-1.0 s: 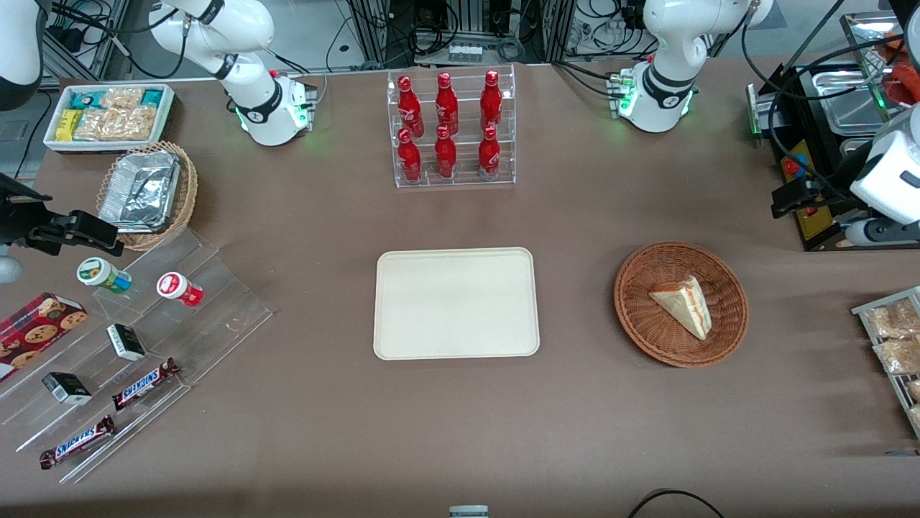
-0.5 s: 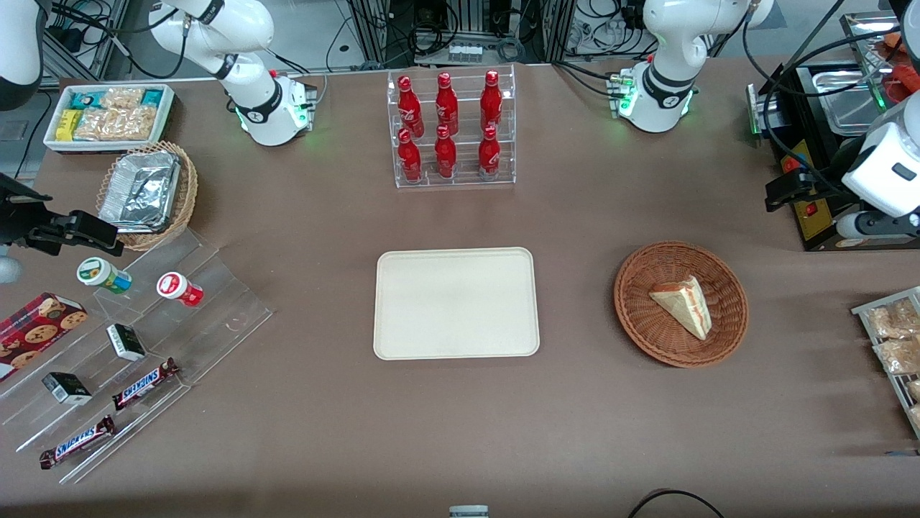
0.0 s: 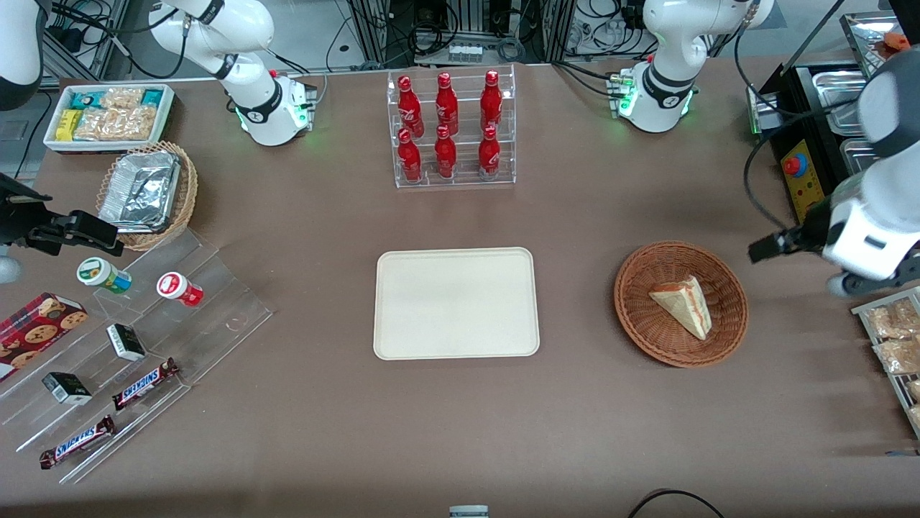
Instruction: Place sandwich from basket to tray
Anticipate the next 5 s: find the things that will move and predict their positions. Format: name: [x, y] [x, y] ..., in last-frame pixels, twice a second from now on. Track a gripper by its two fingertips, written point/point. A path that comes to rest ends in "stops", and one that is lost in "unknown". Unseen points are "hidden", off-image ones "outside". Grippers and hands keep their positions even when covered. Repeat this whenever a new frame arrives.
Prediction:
triangular sandwich: [684, 305] [684, 305] [684, 305] [684, 306] [684, 308] [684, 309] [669, 292] [600, 274] [503, 281] [468, 286] [456, 292]
gripper: [753, 256]/[804, 242] [712, 294]/[747, 270] [685, 297]/[715, 274] [676, 299]/[705, 276] [674, 307]/[697, 286] [680, 303]/[686, 297] [675, 277]/[681, 273] [595, 253]/[602, 251] [491, 260]/[498, 258] [459, 265]/[466, 264] [451, 277]/[457, 276]

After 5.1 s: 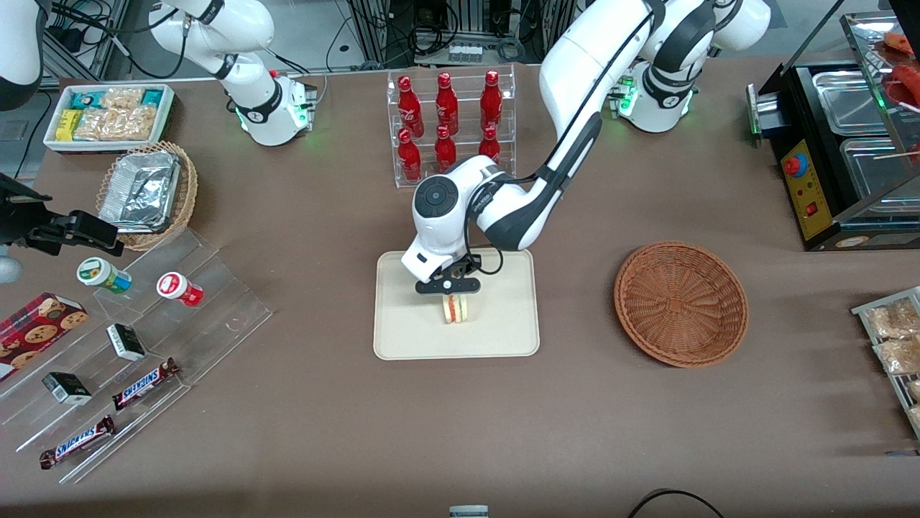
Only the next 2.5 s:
gripper: [450, 278]/[456, 278] [441, 281]/[459, 281] [435, 283]/[475, 279] [504, 265]/[551, 251] [610, 245]/[662, 230] [717, 212]/[774, 204]

